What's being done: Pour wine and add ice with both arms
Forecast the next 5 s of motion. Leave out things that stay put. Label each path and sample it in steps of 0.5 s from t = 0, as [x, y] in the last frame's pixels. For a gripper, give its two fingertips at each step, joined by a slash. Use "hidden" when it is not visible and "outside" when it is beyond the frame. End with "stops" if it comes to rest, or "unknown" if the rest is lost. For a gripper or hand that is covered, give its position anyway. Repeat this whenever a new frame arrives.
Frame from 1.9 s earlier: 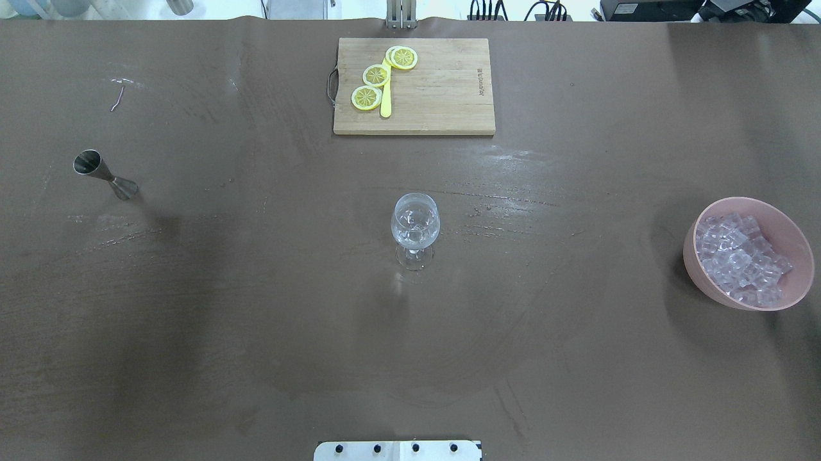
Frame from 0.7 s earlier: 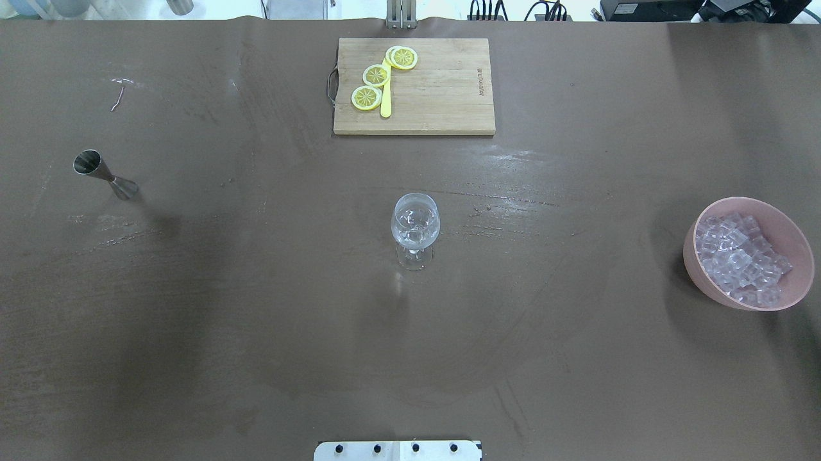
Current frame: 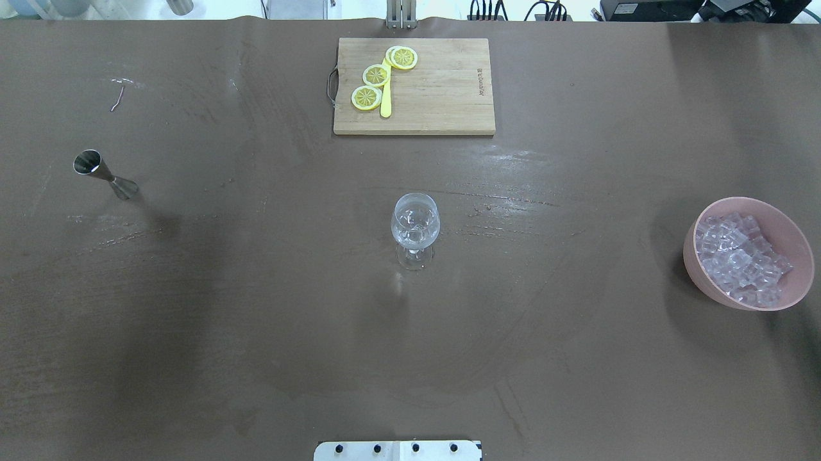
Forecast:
robot's left gripper: outside outside outside outside outside outside [0, 170]/[47, 191] [29, 190]/[74, 210] [59, 190]/[103, 208] [91, 188]/[132, 203] [94, 188]/[134, 201]

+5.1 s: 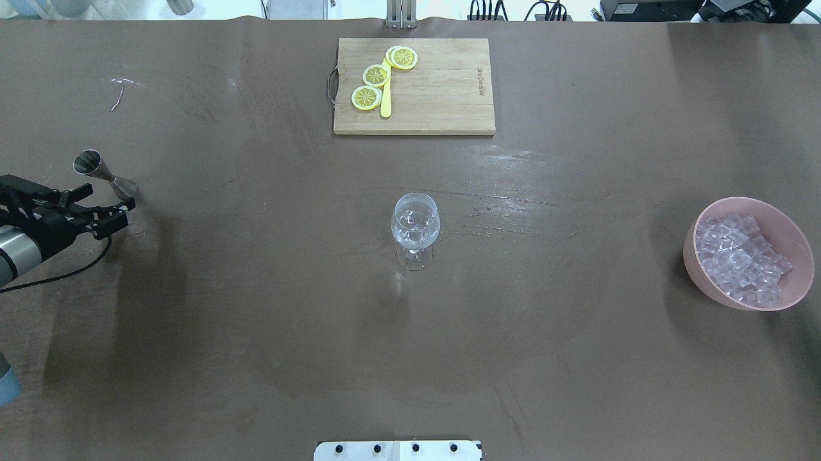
steel jigger: [106, 175] [106, 175] [106, 175] [106, 175] [106, 175] [107, 175] [115, 166] [124, 158] [158, 145] [233, 163] [287, 181]
robot's left gripper: [94, 188]/[134, 201] [98, 181]/[138, 195] [92, 173]/[133, 185] [88, 168]/[129, 179] [96, 166]/[136, 177] [110, 165]/[128, 171] [113, 167]/[122, 169] [127, 157]/[136, 159] [170, 137]/[178, 139] [249, 157]/[257, 161] [313, 186]/[321, 194]

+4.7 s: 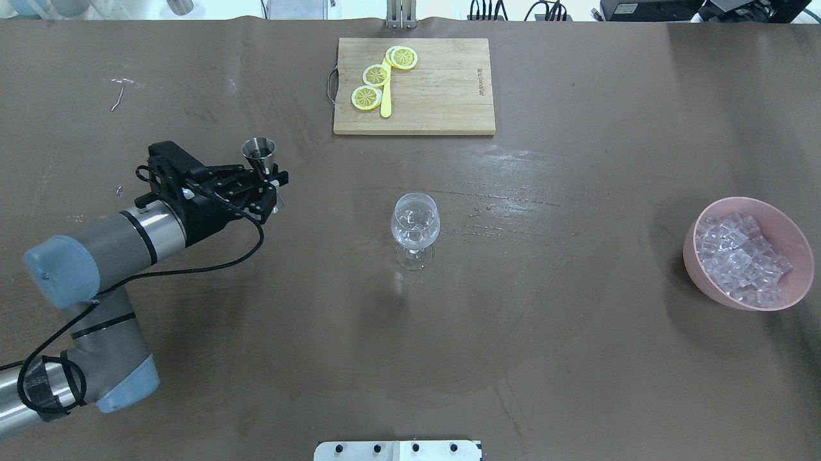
steel jigger: [266, 175] [301, 184] [336, 193] [364, 200] [371, 202] [378, 202] [381, 202] [385, 202] [389, 200] hidden hidden
robot's left gripper: [277, 168]/[285, 174] [336, 192]/[344, 201] [365, 201]/[373, 212] [365, 202]/[372, 213] [363, 204]/[370, 215] [366, 199]/[373, 210] [364, 198]/[371, 210] [361, 201]/[368, 213] [359, 200]/[365, 212] [362, 197]/[368, 209] [363, 194]/[369, 207]

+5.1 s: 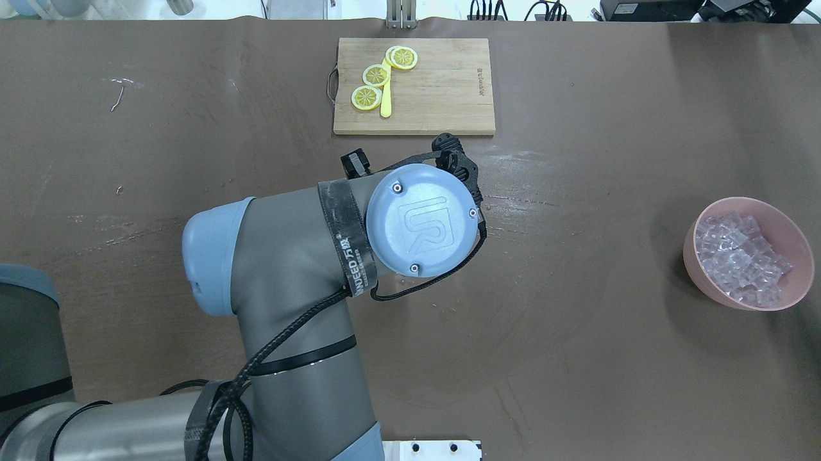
steel jigger: hidden hidden hidden hidden hidden hidden [358, 165] [298, 153] [242, 148] [198, 161] [158, 171]
robot's left gripper: [362, 194]/[368, 207] [358, 195]/[364, 208] [364, 191]/[369, 204] [366, 190]/[371, 203] [359, 189]/[364, 202] [361, 181]/[367, 195] [344, 160]/[351, 173] [307, 145]/[316, 157] [241, 142]/[251, 151] [193, 166]/[202, 172] [171, 177]/[179, 180]
robot's right gripper: outside outside outside outside outside outside outside outside outside [810, 169]/outside [792, 174]/outside

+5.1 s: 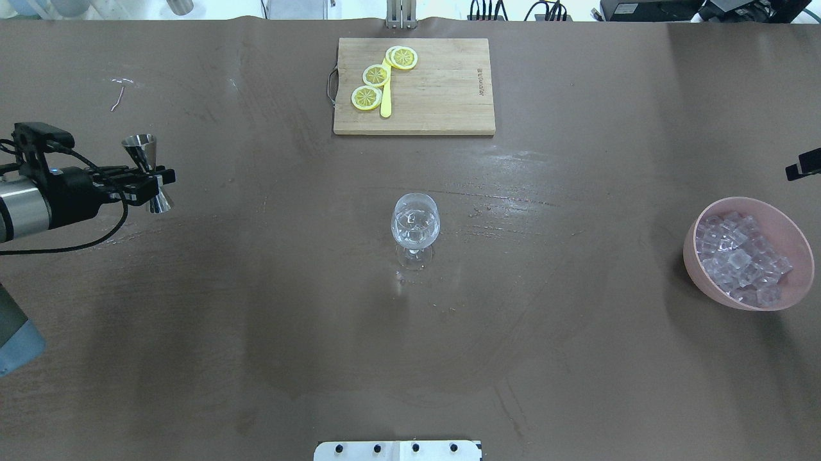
steel jigger: [150, 173] [125, 131] [122, 127] [122, 128] [124, 137] [125, 149] [129, 155] [134, 160] stops
robot's left gripper: [167, 170]/[175, 173] [145, 126]/[153, 128] [118, 117]/[129, 120] [124, 117]/[135, 121] [135, 131]/[145, 134] [135, 143]/[145, 147] [137, 153]/[146, 156] [140, 158]/[149, 162] [151, 159]/[160, 162] stops

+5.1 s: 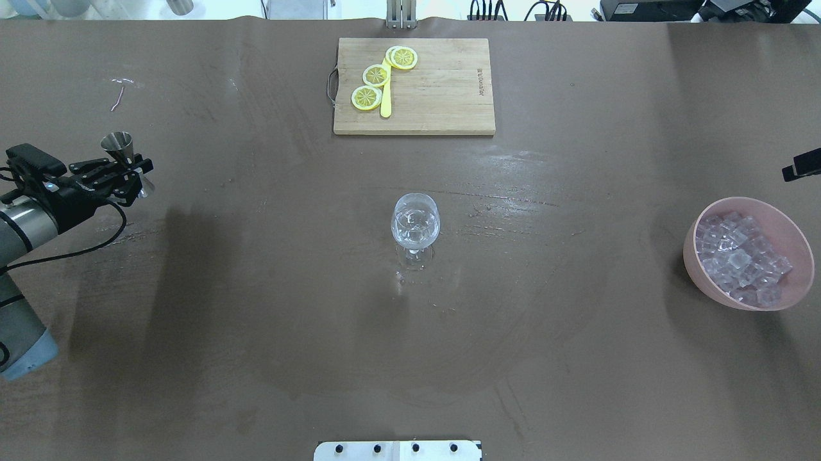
steel jigger: [130, 164] [128, 169] [126, 173] [125, 177] [129, 180] [132, 183] stops
robot's left gripper: [145, 159]/[153, 163] [140, 160]/[148, 164] [136, 165]/[144, 169] [140, 170]/[148, 175] [139, 169]/[152, 177] [137, 169]/[154, 180] [122, 167]/[156, 190] [119, 167]/[154, 192] [112, 168]/[146, 193] [97, 150]/[131, 176] [97, 129]/[130, 151]

